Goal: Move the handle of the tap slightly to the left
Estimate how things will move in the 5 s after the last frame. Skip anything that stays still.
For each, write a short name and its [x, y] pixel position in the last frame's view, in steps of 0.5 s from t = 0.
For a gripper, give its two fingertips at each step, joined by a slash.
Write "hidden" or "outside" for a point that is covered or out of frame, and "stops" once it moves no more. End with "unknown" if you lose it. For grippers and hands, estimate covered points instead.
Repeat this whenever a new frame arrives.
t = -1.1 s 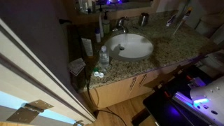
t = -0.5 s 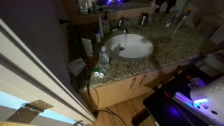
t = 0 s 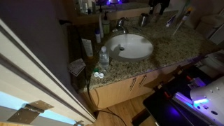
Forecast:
gripper: [160, 14]/[152, 14] [141, 23]/[131, 23] [136, 21]/[126, 21] [131, 18]/[122, 16] [130, 19]/[121, 17] [128, 20]/[121, 18] [126, 20]/[123, 19] [125, 20]/[122, 20] [121, 20]/[118, 20] [121, 20]/[118, 20] [121, 20]/[116, 19]

